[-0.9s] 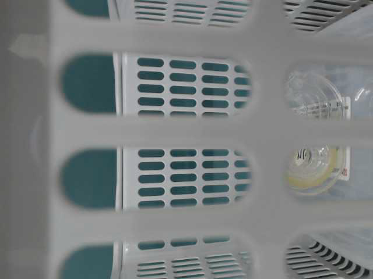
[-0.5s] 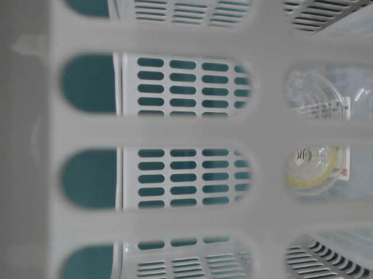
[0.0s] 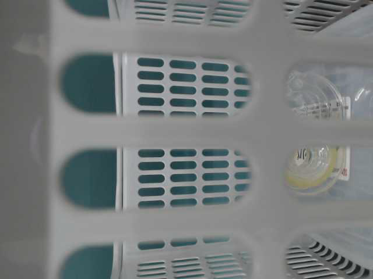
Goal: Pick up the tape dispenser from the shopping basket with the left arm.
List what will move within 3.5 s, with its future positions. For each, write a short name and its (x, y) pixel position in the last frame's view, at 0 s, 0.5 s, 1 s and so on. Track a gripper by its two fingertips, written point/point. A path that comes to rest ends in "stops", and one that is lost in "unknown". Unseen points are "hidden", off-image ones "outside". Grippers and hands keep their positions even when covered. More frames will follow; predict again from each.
clear tape dispenser with yellowish tape: (310, 133) (310, 133) (310, 135) (311, 137) (84, 133) (36, 145) stops
black robot gripper: outside (136, 199)/(133, 182) (229, 176)/(225, 159) (323, 153)/(317, 135) (80, 143)/(75, 129) (29, 145)/(25, 132) stops

